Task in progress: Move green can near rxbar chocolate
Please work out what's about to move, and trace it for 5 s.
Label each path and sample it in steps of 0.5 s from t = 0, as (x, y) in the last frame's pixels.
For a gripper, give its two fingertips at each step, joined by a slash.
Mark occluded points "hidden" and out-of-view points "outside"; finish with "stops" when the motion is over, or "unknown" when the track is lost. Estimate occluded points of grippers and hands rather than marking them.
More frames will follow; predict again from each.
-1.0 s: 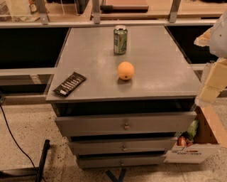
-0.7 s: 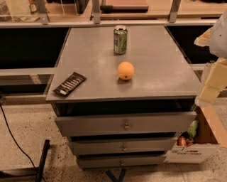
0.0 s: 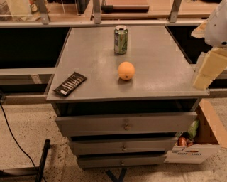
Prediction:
robot gripper with yellow fingers: (197, 89)/(192, 34) (182, 71)/(180, 21) (172, 58)/(172, 11) (167, 52)/(169, 7) (165, 53)/(168, 9) (150, 52)/(154, 15) (139, 53)/(145, 19) (133, 52)/(141, 22) (126, 52)/(137, 25) (120, 50)/(132, 27) (117, 48)/(128, 28)

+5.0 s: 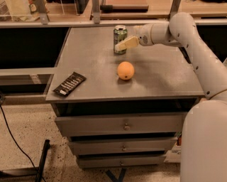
green soda can: (121, 40) (121, 40) (119, 39) (116, 38) (109, 37) (95, 44) (84, 52) (78, 58) (78, 59) (81, 57) (84, 56)
robot gripper with yellow fingers: (117, 48)/(128, 28) (115, 44)/(121, 32) (113, 42)/(117, 33) (109, 41)/(114, 33) (103, 41)/(107, 31) (88, 49)/(93, 38) (77, 58)/(82, 46) (72, 64)/(76, 51) (72, 64)/(76, 52) (75, 63)/(79, 50) (78, 61)/(82, 49)

